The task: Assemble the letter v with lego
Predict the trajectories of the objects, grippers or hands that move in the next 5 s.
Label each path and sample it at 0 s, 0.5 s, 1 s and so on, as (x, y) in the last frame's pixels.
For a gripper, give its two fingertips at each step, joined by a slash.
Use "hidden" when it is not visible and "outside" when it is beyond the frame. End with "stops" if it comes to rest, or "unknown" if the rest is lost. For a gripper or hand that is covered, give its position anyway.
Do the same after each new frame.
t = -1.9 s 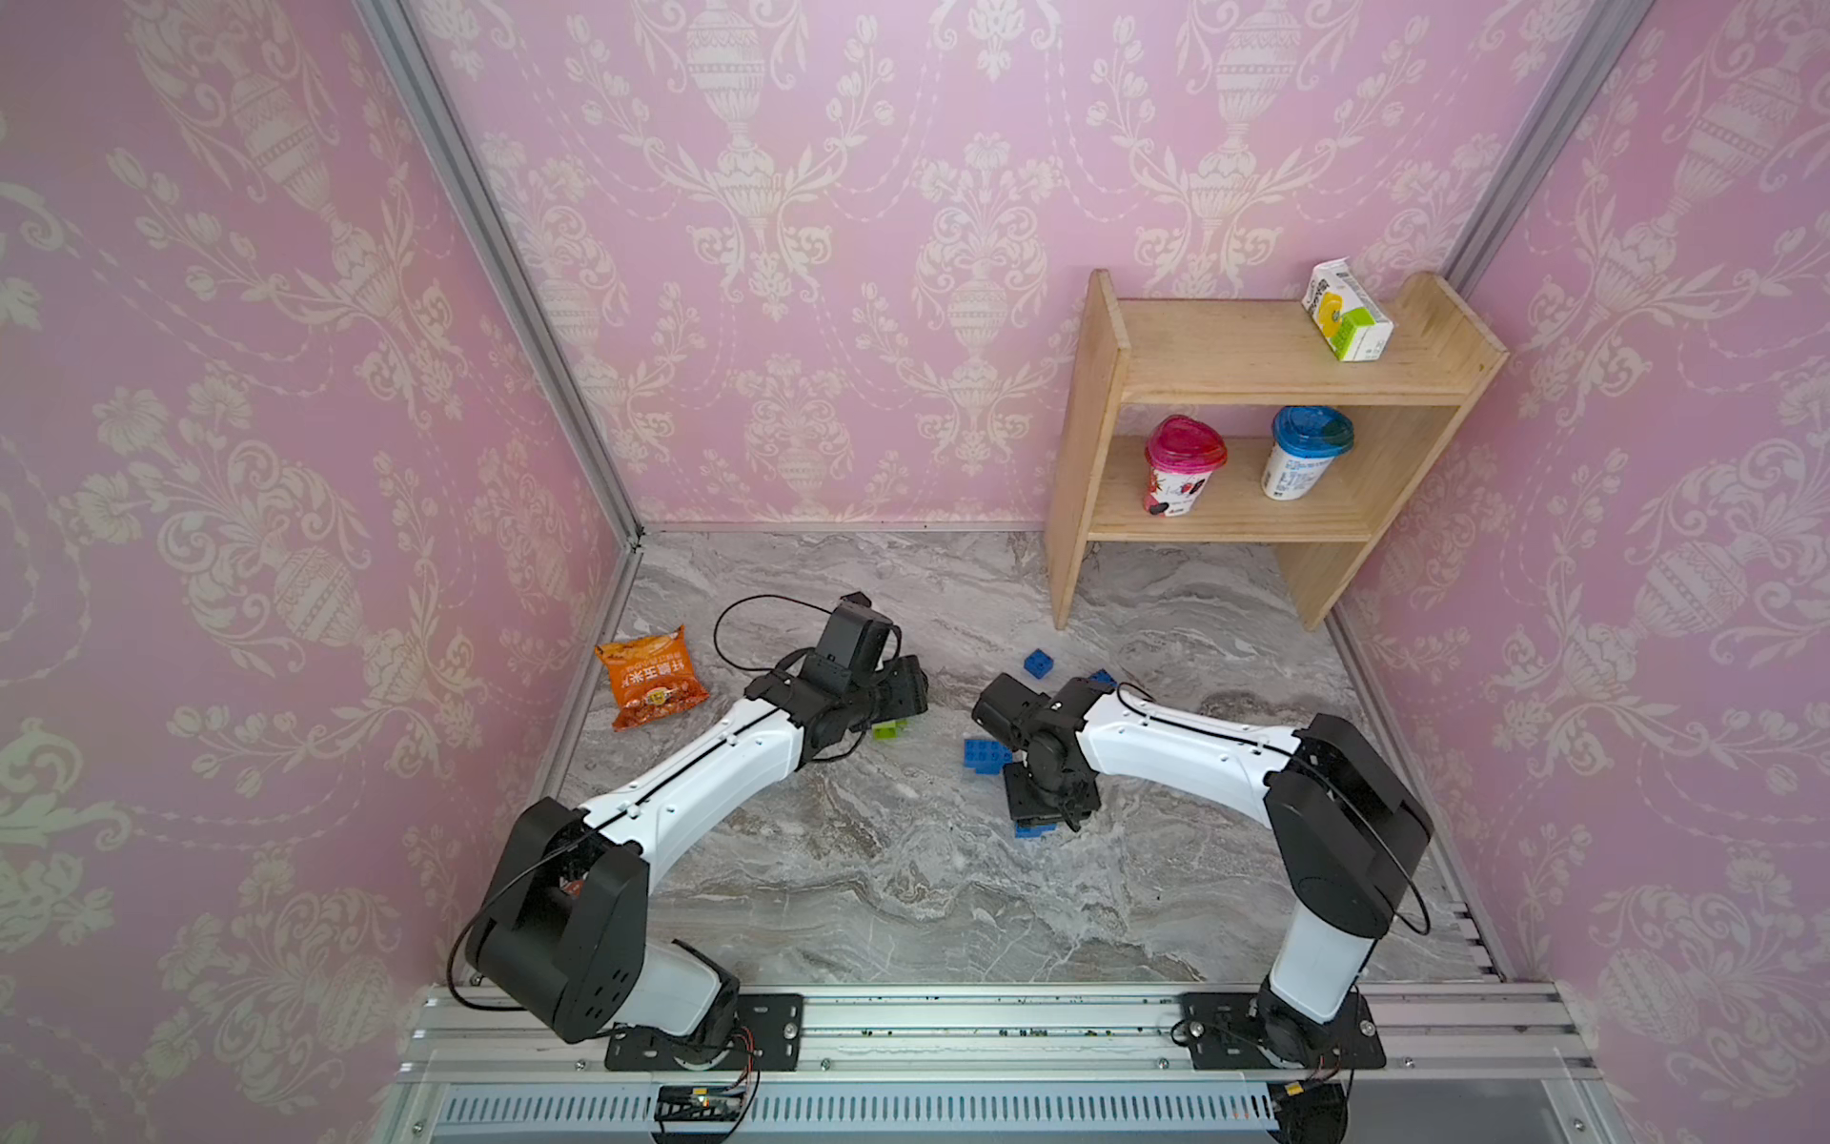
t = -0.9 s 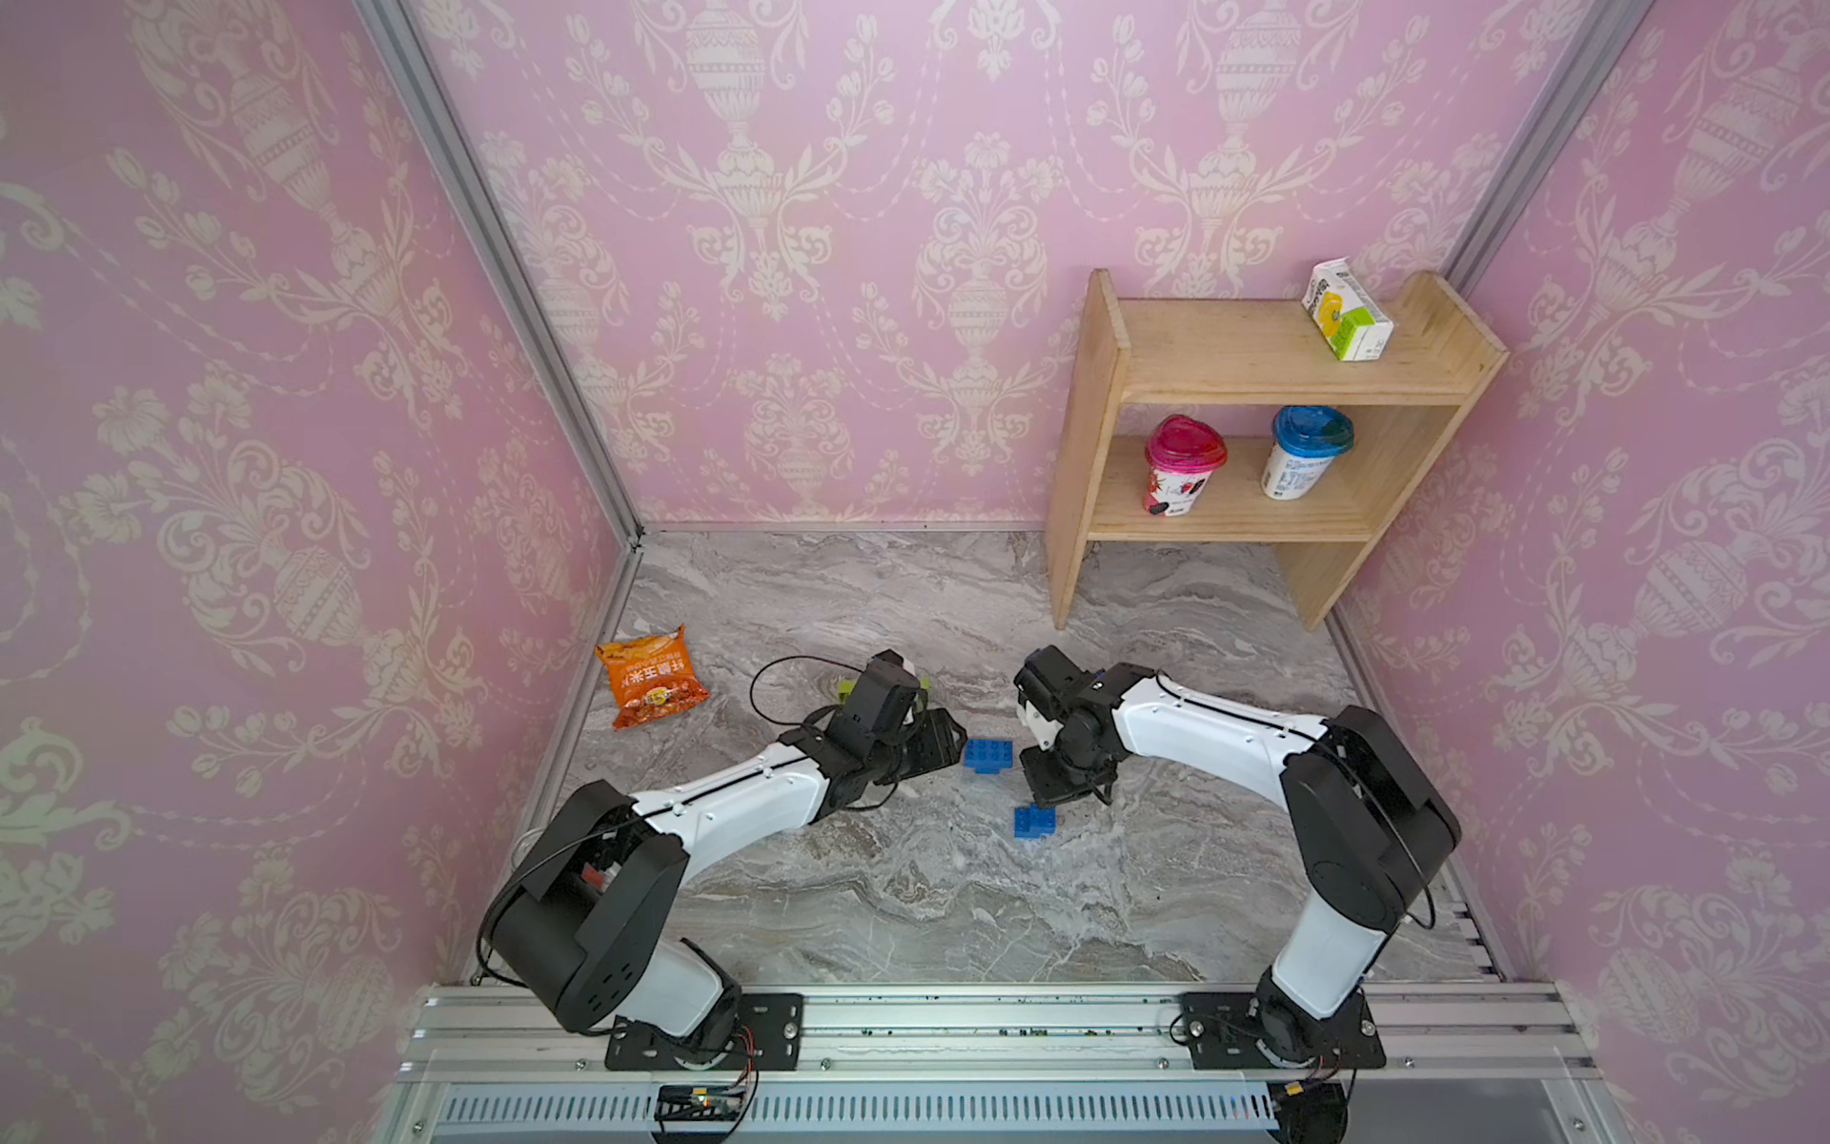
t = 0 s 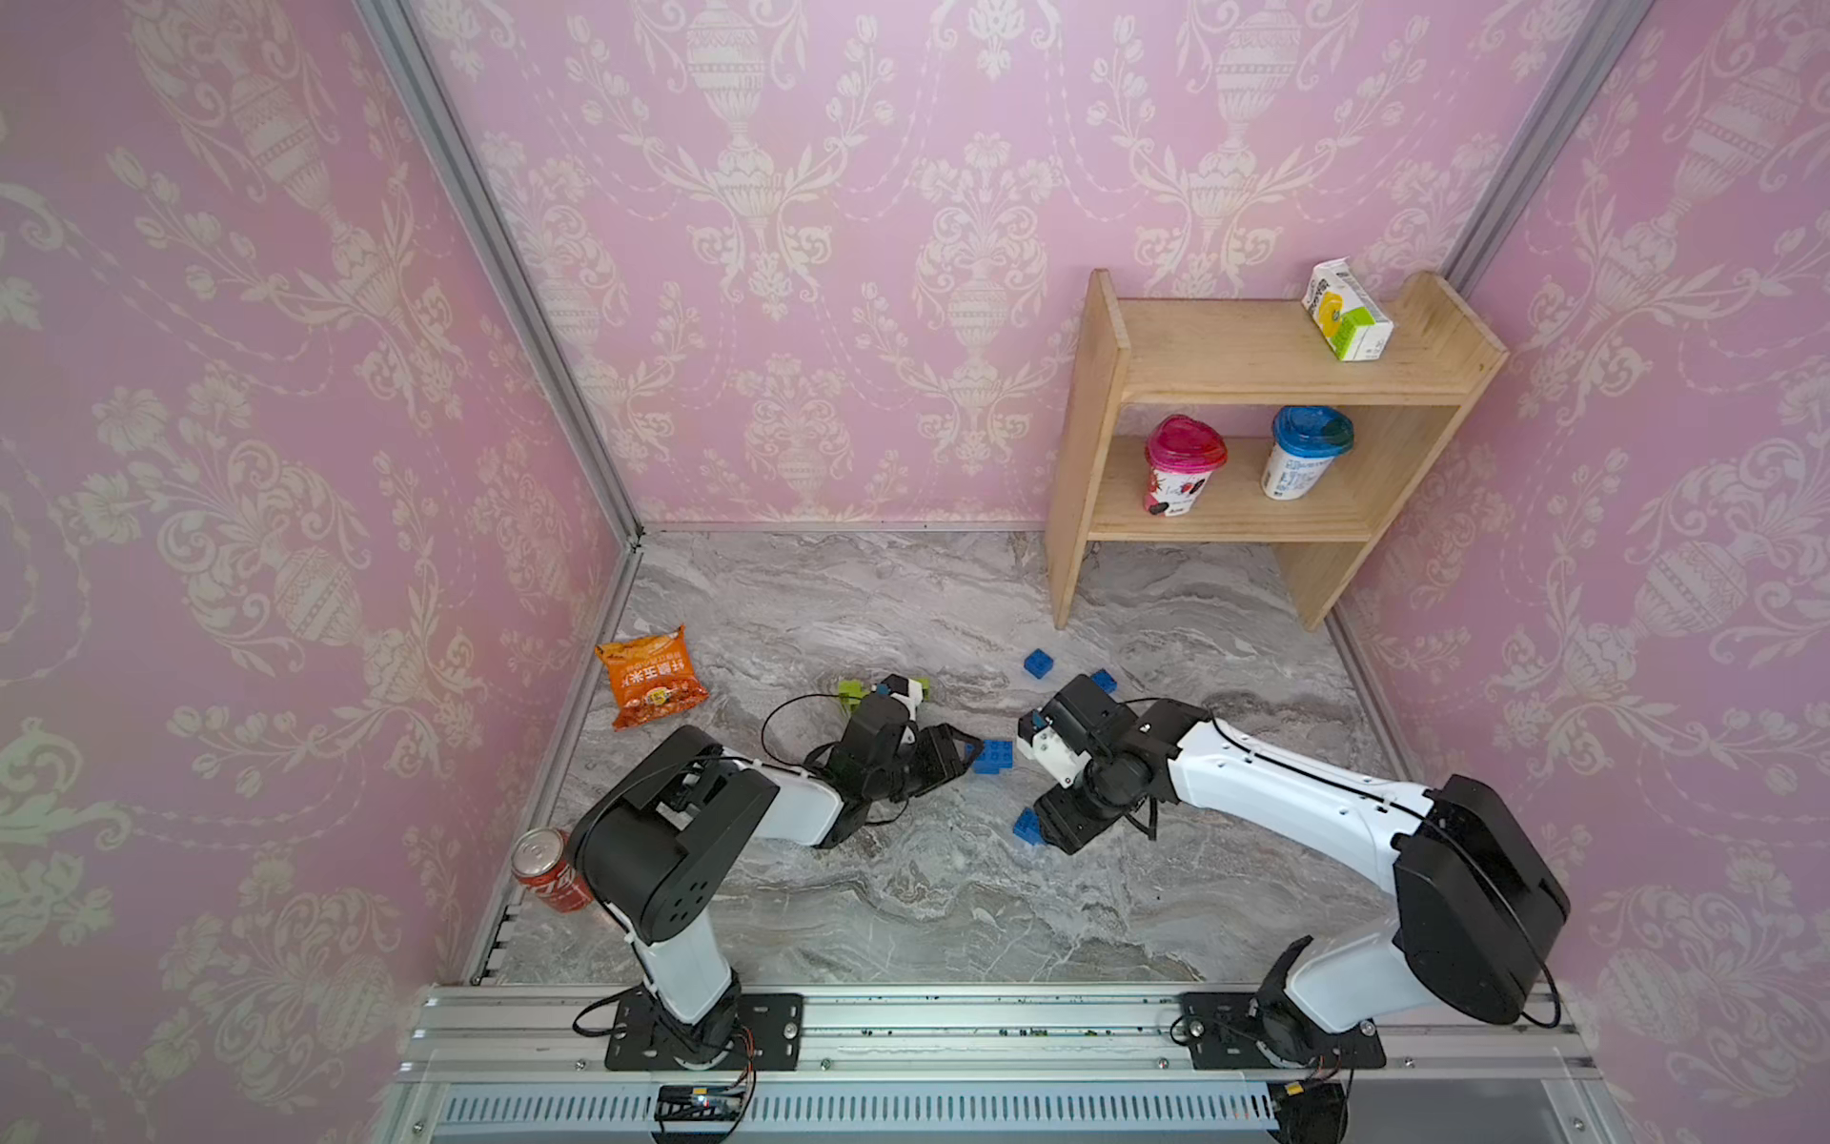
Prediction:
stepped blue lego piece: (1035, 827) (1035, 827) (1035, 827) (1035, 827) hidden hidden hidden (1043, 761) (1040, 752) (1038, 746) hidden
robot's right gripper: (1044, 836)/(1078, 810) (1035, 844)/(1071, 815) (1026, 845)/(1053, 823) (1026, 851)/(1052, 831) (1020, 841)/(1042, 823) (1027, 840)/(1044, 826) (1038, 757)/(1051, 740) (1050, 777)/(1052, 756) (1050, 762)/(1050, 740) (1036, 755)/(1035, 734) (1032, 759)/(1030, 738)

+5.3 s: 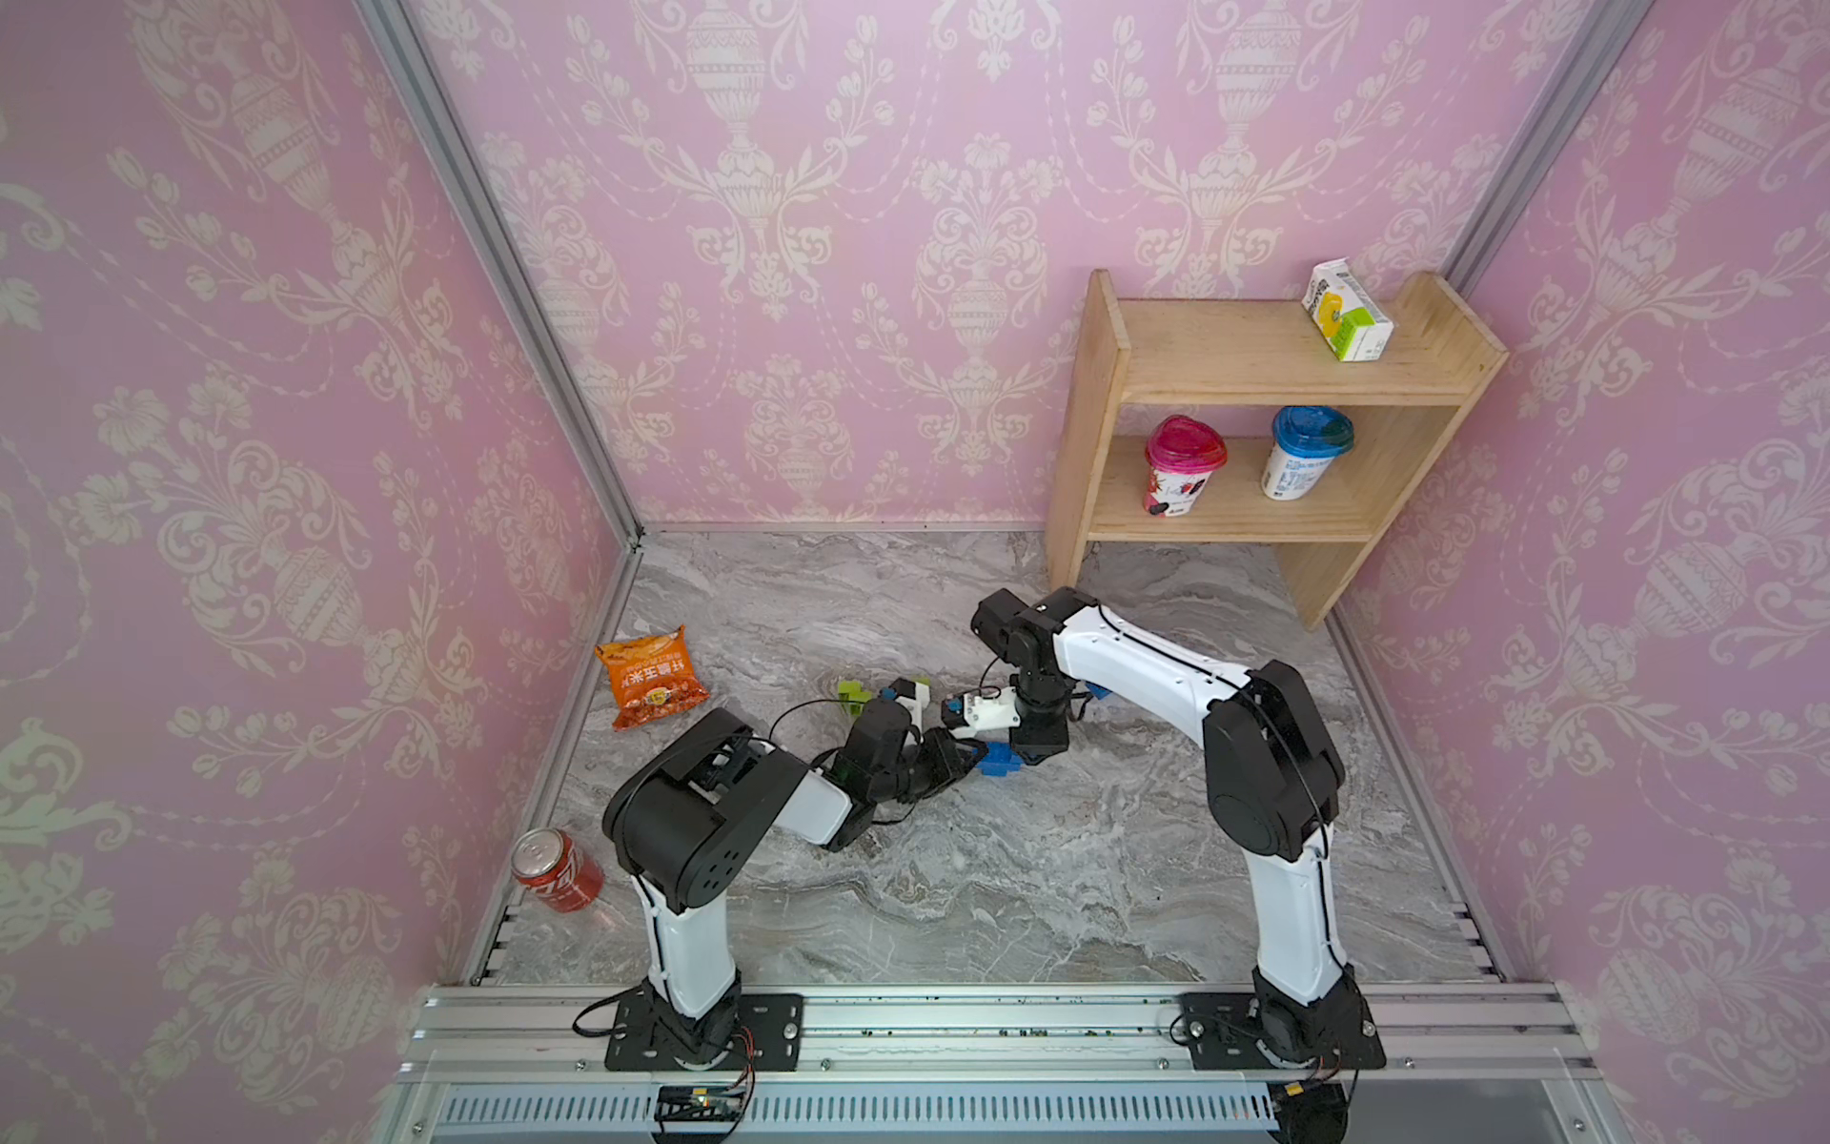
stepped blue lego piece: hidden hidden hidden (1058, 766) (1058, 766) hidden (1066, 795) (1079, 846) stops
robot's right gripper: (1032, 762)/(1030, 741) (1030, 762)/(1030, 742) (1029, 770)/(1030, 736) (1049, 749)/(1061, 714) (1058, 781)/(1081, 748) (1051, 783)/(1063, 768) (1060, 816)/(1078, 804) (1069, 862)/(1091, 853) (1081, 835)/(1109, 823) (1081, 836)/(1082, 836) (1065, 821)/(1066, 820)

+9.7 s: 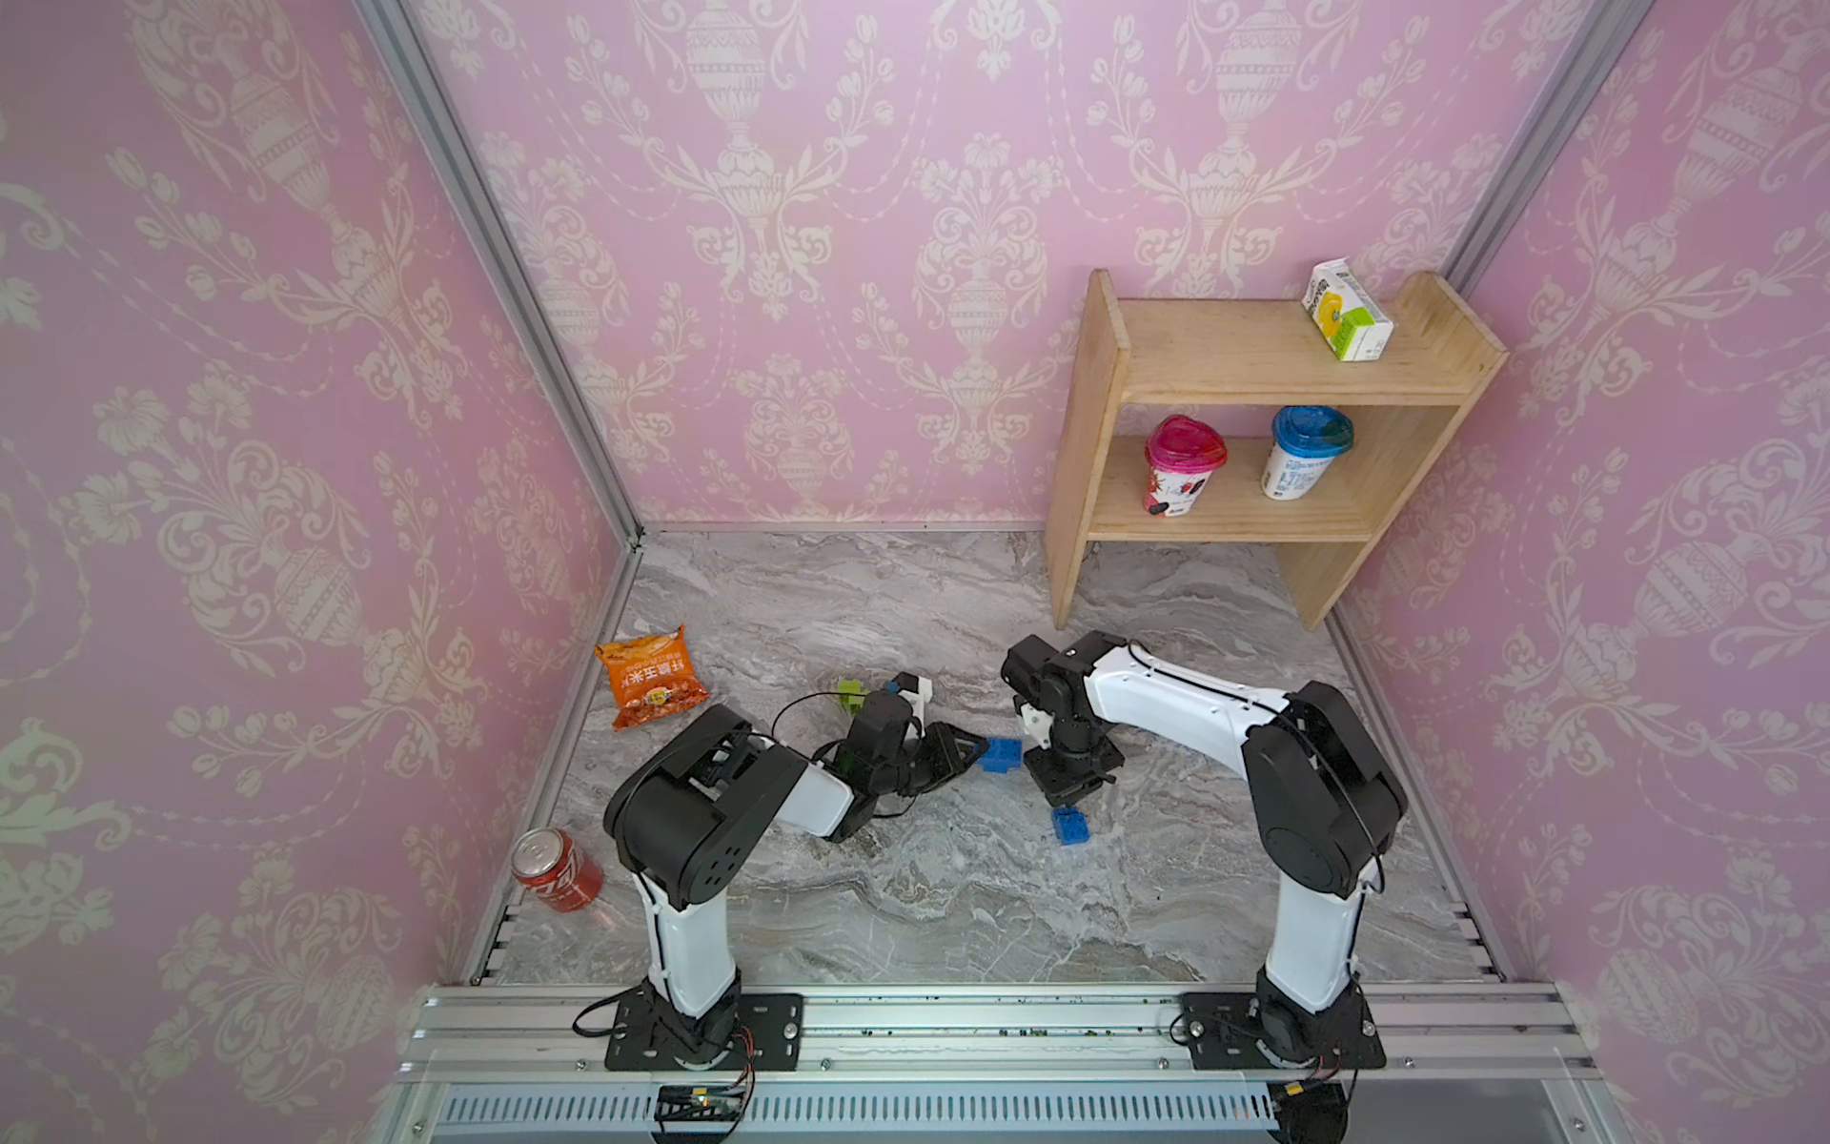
robot's right gripper: (1068, 801)/(1068, 801) (1072, 790)/(1072, 789) (1072, 815)/(1072, 815) (1061, 817)/(1082, 807) (1052, 828)/(1093, 817) (1054, 837)/(1086, 829) (1056, 829)/(1078, 824) (1040, 738)/(1055, 723) (1032, 760)/(1036, 740) stops

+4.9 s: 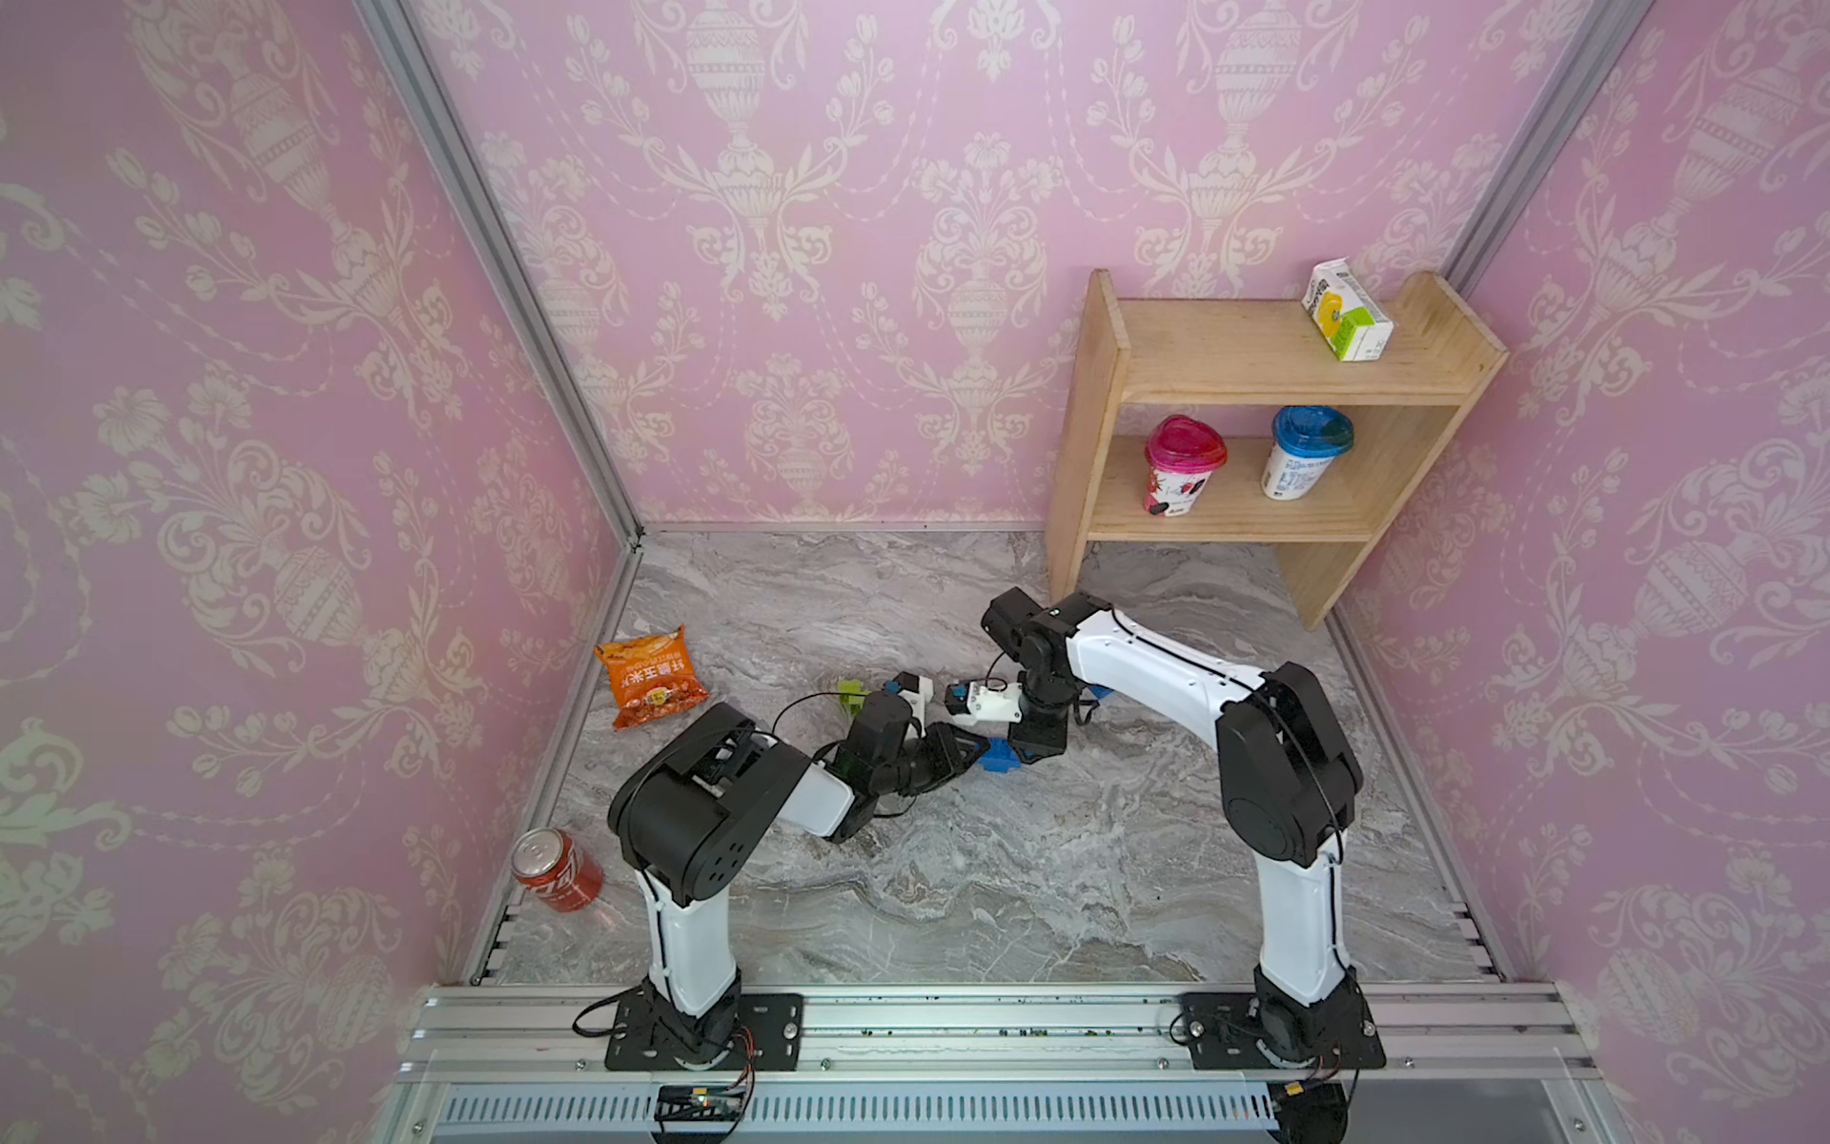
robot's right gripper: (1026, 761)/(1028, 740) (1027, 760)/(1029, 740) (1028, 761)/(1029, 741) (1027, 764)/(1028, 744) (1022, 766)/(1027, 747) (1018, 773)/(1027, 744) (1016, 737)/(1034, 697) stops

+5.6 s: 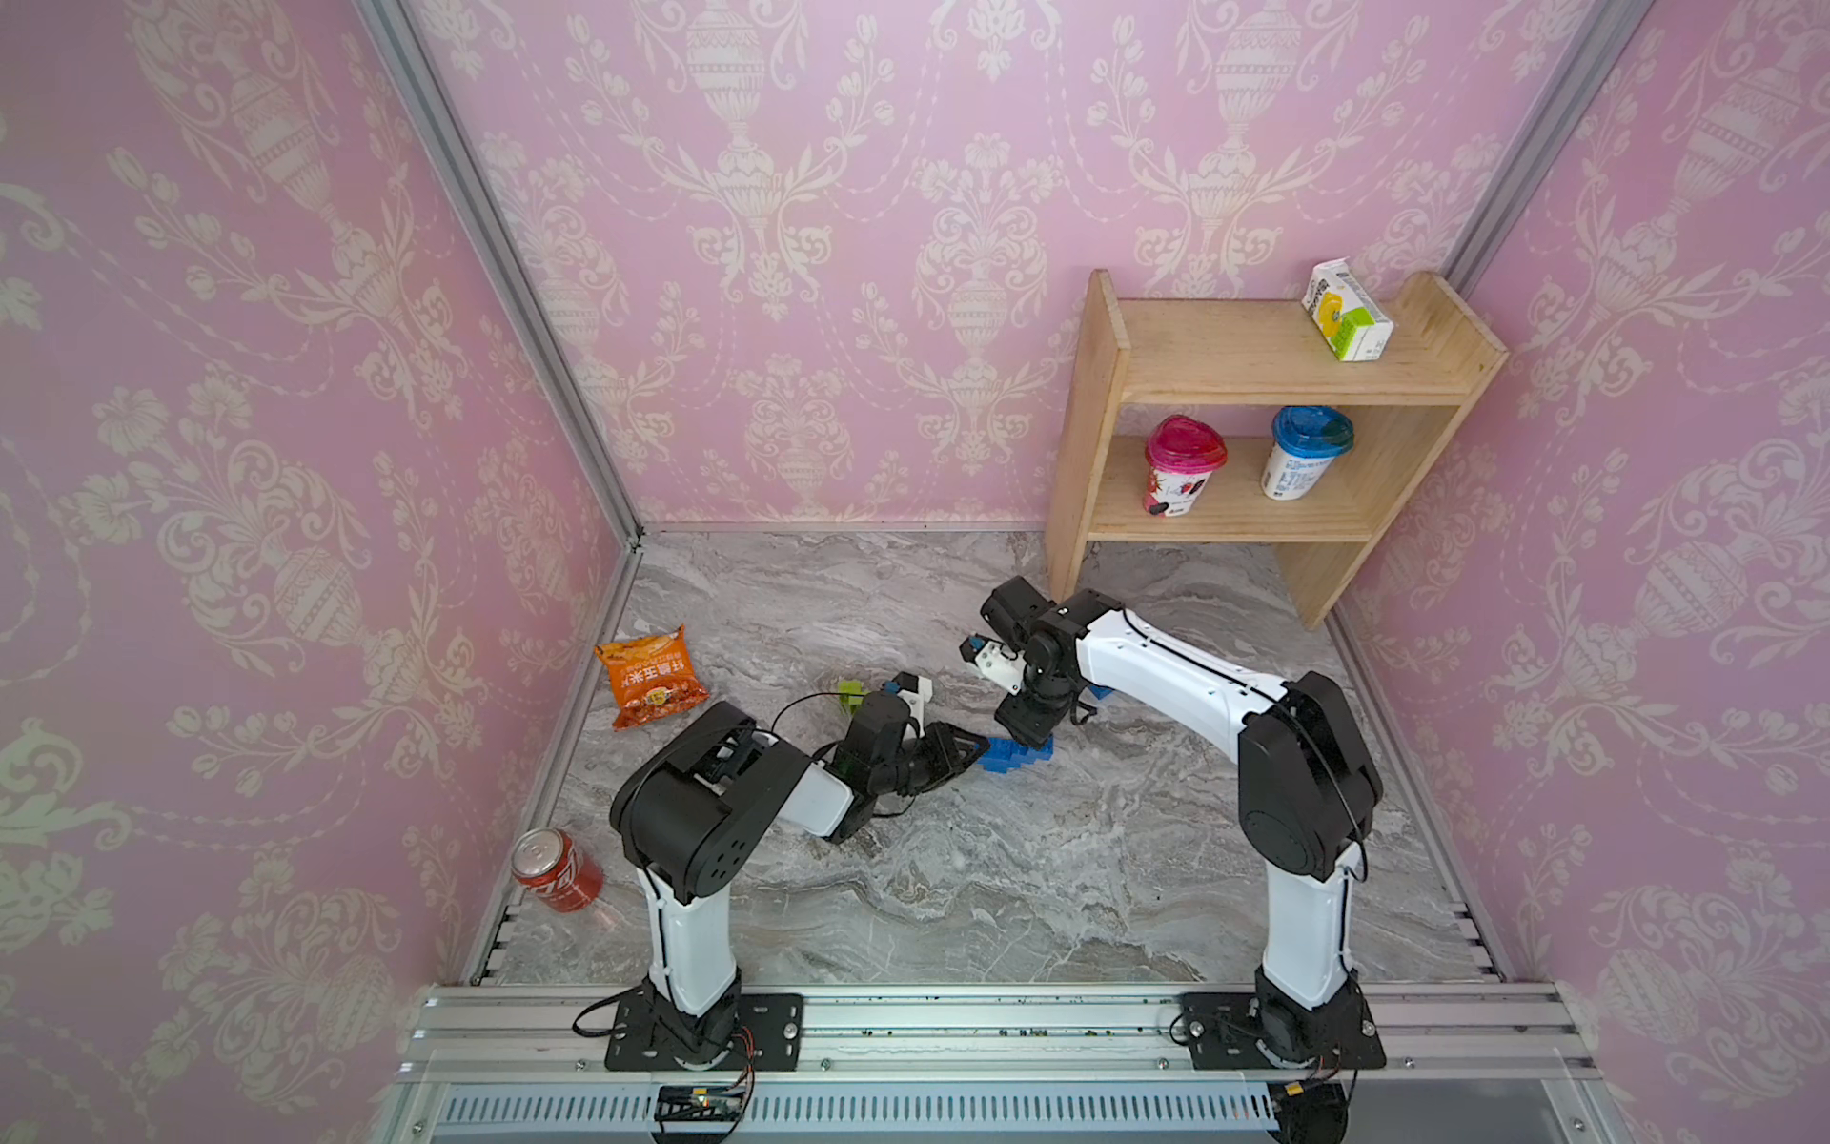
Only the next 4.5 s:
robot's right gripper: (1018, 739)/(1044, 706) (1009, 738)/(1034, 704) (1026, 673)/(1065, 642) (1018, 680)/(1048, 651) (1032, 679)/(1046, 665) (1088, 732)/(1108, 725) (1057, 811)/(1080, 807) (1097, 741)/(1135, 739) (1084, 683)/(1118, 669) (1095, 685)/(1113, 677)

